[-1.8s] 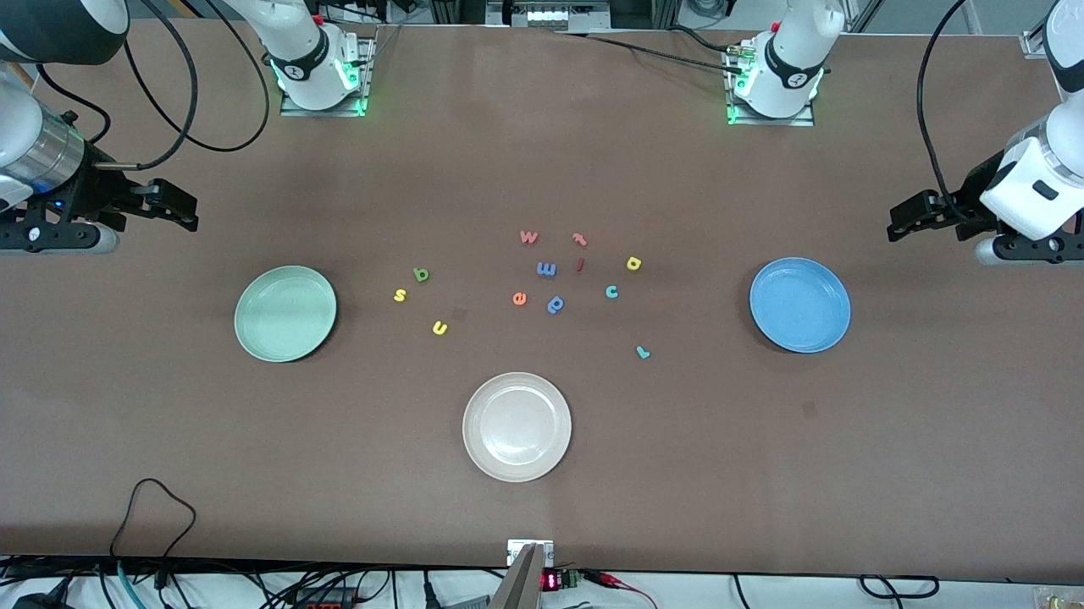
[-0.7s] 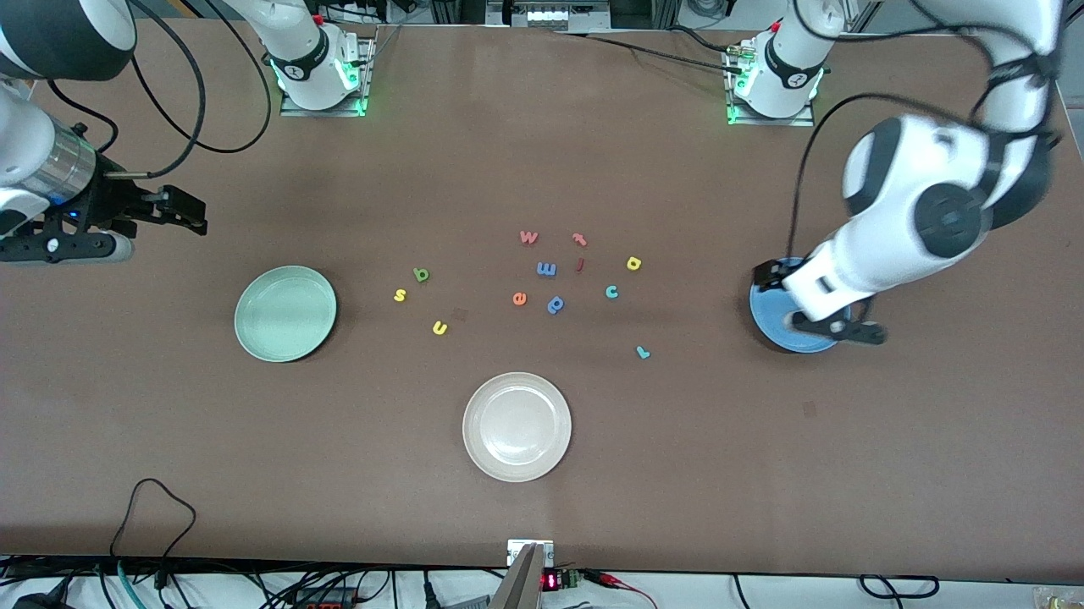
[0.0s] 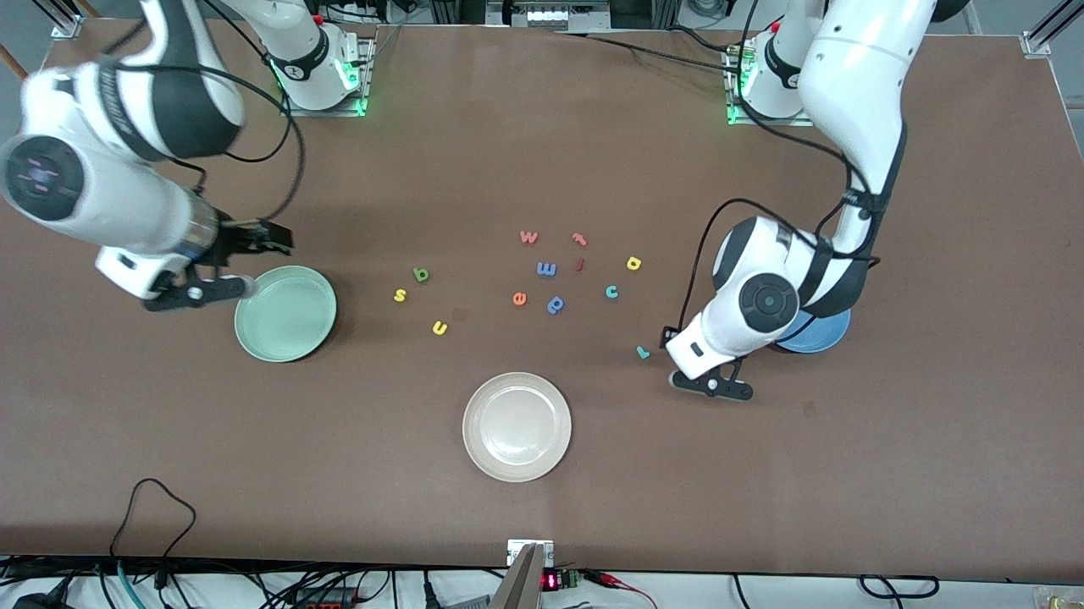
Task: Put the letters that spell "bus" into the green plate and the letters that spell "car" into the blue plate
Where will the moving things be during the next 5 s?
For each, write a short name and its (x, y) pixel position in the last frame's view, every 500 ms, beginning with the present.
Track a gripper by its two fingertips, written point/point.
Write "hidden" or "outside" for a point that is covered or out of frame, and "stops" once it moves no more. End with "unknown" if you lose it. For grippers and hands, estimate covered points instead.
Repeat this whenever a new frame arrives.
yellow letter s: (400, 294) hidden hidden hidden hidden hidden (400, 294) (385, 300) (296, 300) hidden hidden
teal letter r: (642, 352) hidden hidden hidden hidden hidden hidden hidden hidden hidden (776, 308)
robot's left gripper: (672, 350)/(707, 356) (642, 363)/(671, 359) (631, 359)/(656, 353) (632, 358)/(652, 352) (638, 357)/(646, 355) (701, 339)/(710, 337) (790, 317)/(799, 317) (779, 310)/(788, 311) (771, 310)/(801, 313) (702, 302)/(749, 311) (618, 299)/(650, 305)
robot's right gripper: (230, 261)/(286, 252) (313, 284)/(362, 280) (359, 295)/(393, 295) (379, 304)/(408, 304) (383, 300)/(408, 302) (388, 292)/(412, 293) (393, 293)/(407, 294) (387, 297)/(397, 298) (275, 297)/(285, 297) (273, 298)/(304, 294) (349, 287)/(388, 270)

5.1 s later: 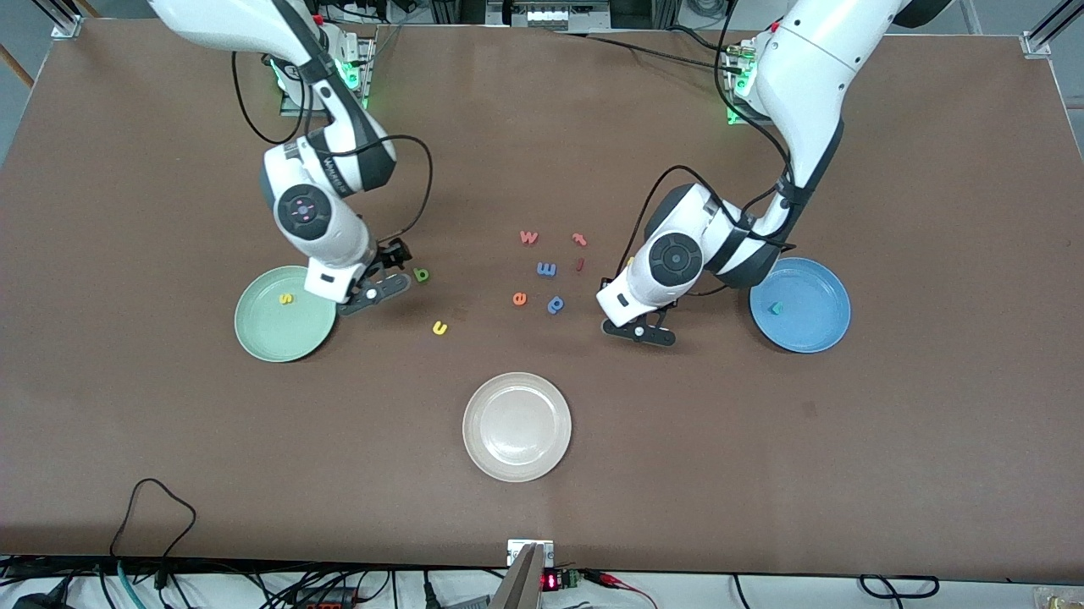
green letter b: (420, 274) hidden hidden hidden hidden hidden hidden hidden hidden (295, 308) hidden
robot's left gripper: (615, 299)/(643, 304) (602, 290)/(629, 293) (602, 293)/(629, 296) (602, 295)/(626, 297) (605, 296)/(623, 297) (608, 296)/(620, 297) (635, 301)/(647, 302) (746, 326)/(758, 327) (795, 310)/(807, 310) (791, 306)/(803, 306) (752, 294)/(796, 300)
robot's right gripper: (363, 283)/(401, 265) (397, 285)/(421, 272) (408, 287)/(432, 274) (414, 284)/(433, 273) (411, 280)/(430, 270) (410, 278)/(429, 269) (414, 277)/(425, 271) (402, 286)/(413, 280) (307, 303)/(320, 300) (267, 306)/(296, 300) (263, 320)/(310, 311)

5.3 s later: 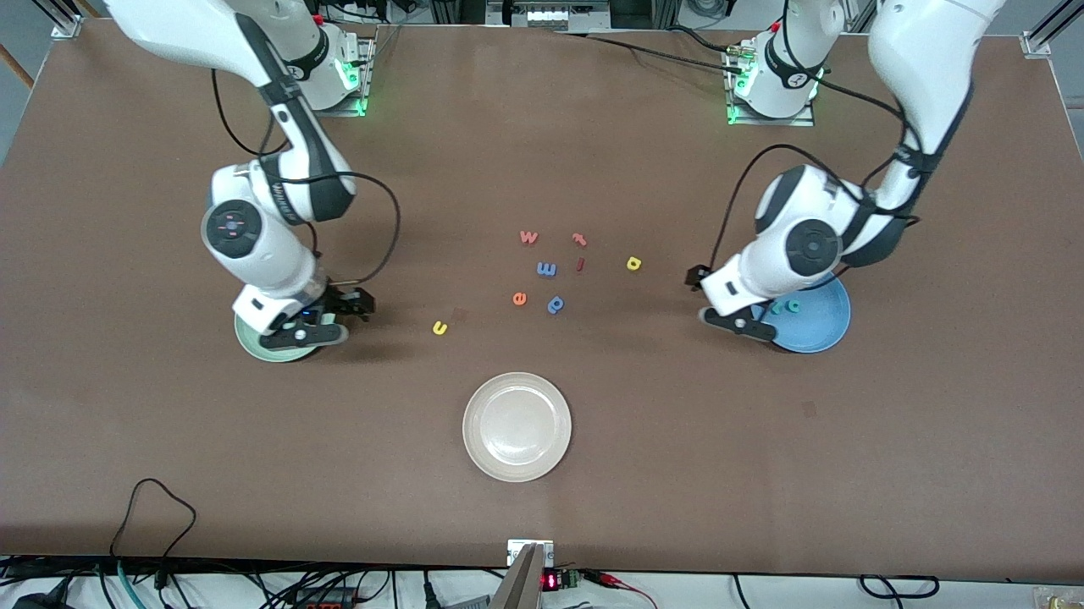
yellow letter u: (440, 328) (440, 328) (440, 328) (440, 328) (440, 328) (440, 328) (440, 328) (388, 325) (319, 314) (282, 304) (271, 304)
yellow letter a: (633, 262) hidden hidden hidden hidden hidden hidden hidden hidden hidden (813, 311)
robot's left gripper: (689, 286)/(730, 299) (631, 261)/(657, 265) (626, 262)/(653, 264) (623, 264)/(648, 266) (620, 261)/(641, 262) (626, 262)/(641, 263) (631, 266)/(645, 267) (742, 296)/(757, 293) (815, 302)/(830, 299) (804, 305)/(826, 301) (840, 328)/(892, 324)
robot's right gripper: (323, 325)/(371, 319) (374, 355)/(420, 348) (406, 343)/(450, 332) (410, 334)/(451, 324) (418, 332)/(453, 322) (425, 331)/(447, 325) (429, 331)/(443, 327) (417, 335)/(432, 331) (311, 311)/(326, 308) (256, 295)/(280, 291) (208, 296)/(260, 286)

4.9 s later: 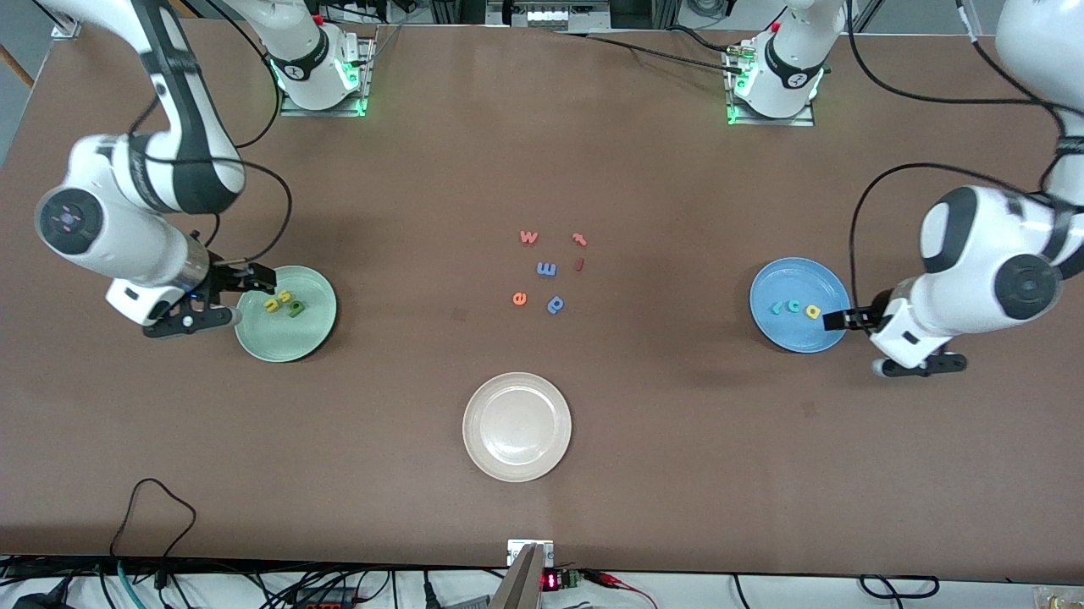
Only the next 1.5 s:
robot's left gripper: (827, 324)/(874, 319) (859, 340)/(917, 345) (897, 354)/(964, 356) (936, 281)/(1004, 279)
robot's right gripper: (221, 300)/(270, 291) (146, 273)/(209, 263) (127, 267)/(193, 256) (128, 260)/(194, 250)

